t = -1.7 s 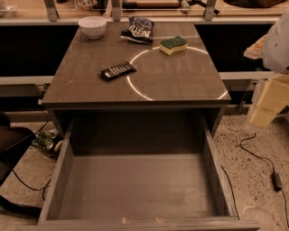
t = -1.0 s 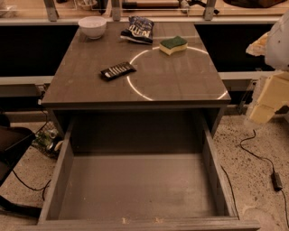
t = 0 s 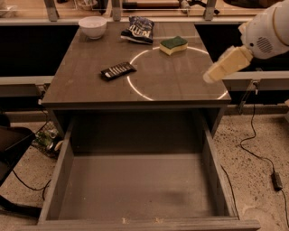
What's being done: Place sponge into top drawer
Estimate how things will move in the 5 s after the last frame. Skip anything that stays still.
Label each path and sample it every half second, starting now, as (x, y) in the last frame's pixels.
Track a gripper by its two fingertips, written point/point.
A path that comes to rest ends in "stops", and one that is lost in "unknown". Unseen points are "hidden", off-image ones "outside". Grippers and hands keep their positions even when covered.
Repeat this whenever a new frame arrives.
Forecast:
robot gripper: (206, 80)/(209, 74) (194, 57)/(196, 51) (189, 46)/(191, 40) (188, 41)/(191, 34) (175, 34)/(178, 28) (164, 36)/(168, 30) (161, 38)/(164, 32) (161, 41)/(165, 35) (163, 44)/(167, 37) (164, 47)/(168, 39) (163, 51)/(168, 41)

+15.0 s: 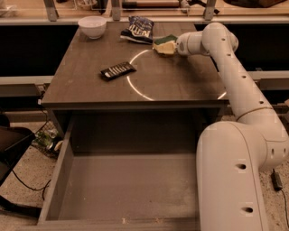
green and yellow sponge: (166, 44) (166, 44) (166, 41) (171, 27) (181, 9) hidden hidden (209, 21) (218, 60) (215, 65) (211, 81)
robot gripper: (157, 50)/(162, 41) (157, 50)/(162, 41) (158, 46)/(162, 38) (163, 34)/(168, 25) (173, 14)/(178, 8) (180, 2)/(185, 0) (188, 10)/(194, 1) (198, 34)/(205, 14) (205, 75)/(213, 53) (203, 81)/(211, 58) (200, 98)/(209, 74)

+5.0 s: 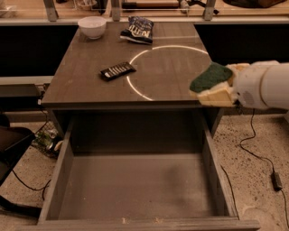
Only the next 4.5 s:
green and yellow sponge: (211, 81) (201, 119) (191, 156) (179, 167) (175, 163) (161, 159) (147, 155) (146, 155) stops
robot gripper: (200, 98)/(209, 74) (194, 137)/(199, 109) (188, 176)/(190, 144) (179, 185)/(176, 154) (175, 181)/(172, 150) (160, 175)/(158, 148) (145, 169)/(144, 145) (144, 169)/(142, 145) stops

